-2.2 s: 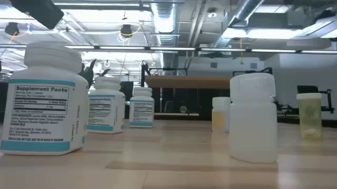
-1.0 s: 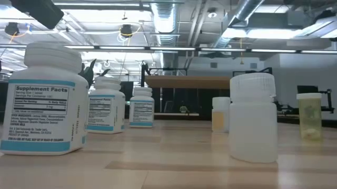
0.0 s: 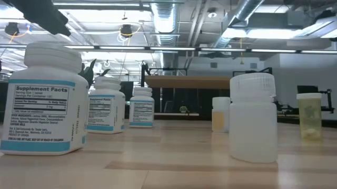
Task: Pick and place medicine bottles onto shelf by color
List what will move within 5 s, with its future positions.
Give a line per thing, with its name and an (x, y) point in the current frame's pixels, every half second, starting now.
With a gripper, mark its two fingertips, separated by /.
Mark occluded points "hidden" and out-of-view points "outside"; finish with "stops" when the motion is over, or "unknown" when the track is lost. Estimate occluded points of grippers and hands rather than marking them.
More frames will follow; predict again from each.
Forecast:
robot's left gripper: (71, 37)/(71, 37) (73, 48)/(73, 48) (74, 57)/(74, 57) (98, 49)/(97, 47) (120, 31)/(117, 21) (125, 25)/(121, 15) (125, 26)/(120, 15) (124, 26)/(120, 16) (123, 28)/(119, 18) stops
robot's right gripper: outside outside outside outside outside/(238, 11) (278, 21)/(270, 34) (292, 40)/(280, 51) (276, 71)/(264, 77) (268, 93)/(256, 96) (271, 104)/(258, 106) (270, 106)/(258, 108)

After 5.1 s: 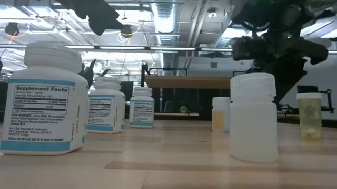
small pink bottle: hidden hidden hidden (234, 44) (225, 55) (228, 64) (230, 73) stops
robot's right gripper: (269, 105)/(258, 107) (266, 104)/(260, 106) (259, 49)/(253, 53) (231, 35)/(229, 37) (225, 57)/(226, 57) (229, 68)/(229, 69) (228, 68)/(229, 68) (227, 68)/(229, 68) (227, 68)/(229, 68) (226, 68)/(228, 67) (220, 59)/(222, 58)

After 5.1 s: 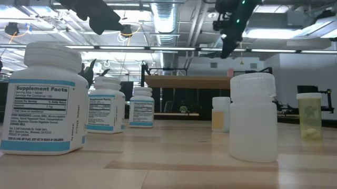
white bottle with blue label: (142, 108) (142, 108) (142, 108) (142, 108) (142, 108) (142, 108) (150, 85) (172, 30) (168, 36) (167, 59) (167, 65)
robot's left gripper: (124, 30)/(120, 21) (126, 26)/(122, 18) (130, 38)/(126, 31) (141, 67)/(133, 63) (144, 93)/(136, 93) (149, 101)/(140, 102) (149, 95)/(145, 94) (178, 19)/(177, 15) (164, 33)/(165, 31) (169, 57)/(170, 57) (169, 61)/(169, 61)
robot's right gripper: (222, 56)/(224, 56) (250, 31)/(251, 37) (278, 9)/(278, 18) outside/(294, 5) outside/(295, 5) outside/(295, 5) outside/(295, 4) outside/(294, 3) stops

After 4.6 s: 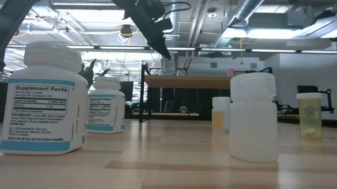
robot's left gripper: (170, 59)/(170, 59) (169, 61)/(169, 61) (166, 63)/(167, 63) (168, 62)/(167, 63) (171, 59)/(168, 62) (174, 46)/(170, 47) (148, 34)/(141, 25) (138, 27)/(130, 14) (108, 16)/outside (106, 33)/(91, 21) (93, 76)/(76, 68)
robot's right gripper: outside/(294, 4) outside/(293, 4) outside/(293, 4) outside/(293, 3) outside/(293, 3) outside/(293, 3) outside/(293, 3) (313, 17)/(309, 22) outside/(330, 29) (335, 13)/(327, 23) (334, 12)/(326, 22)

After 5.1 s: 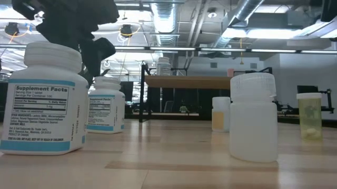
white bottle with blue label: (106, 106) (106, 106) (106, 106) (110, 105) (114, 105) (137, 83) (167, 53) (164, 60) (162, 64) stops
robot's left gripper: (95, 76)/(78, 67) (109, 74)/(91, 68) (112, 86)/(93, 84) (115, 102)/(93, 104) (130, 97)/(111, 100) (143, 82)/(134, 81) (174, 37)/(173, 37) (171, 58)/(170, 57) (165, 61)/(164, 61) stops
robot's right gripper: (334, 12)/(326, 22) (327, 13)/(320, 23) (327, 14)/(321, 24) (332, 13)/(325, 24) (332, 13)/(325, 24) (333, 13)/(325, 24) (327, 15)/(319, 25) stops

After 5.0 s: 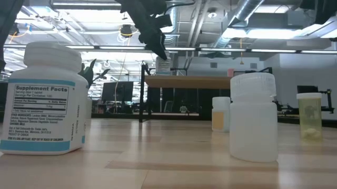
robot's left gripper: (167, 60)/(165, 60) (167, 60)/(165, 61) (169, 55)/(167, 57) (167, 40)/(164, 38) (138, 34)/(130, 26) (129, 31)/(119, 22) stops
robot's right gripper: (329, 14)/(320, 24) (329, 14)/(320, 24) (329, 14)/(320, 25) (330, 14)/(321, 24) (329, 11)/(320, 22) (309, 59)/(306, 63) (307, 74)/(306, 79) (311, 89)/(310, 90) (309, 93)/(308, 94) (308, 93)/(308, 94) (307, 94)/(304, 94)

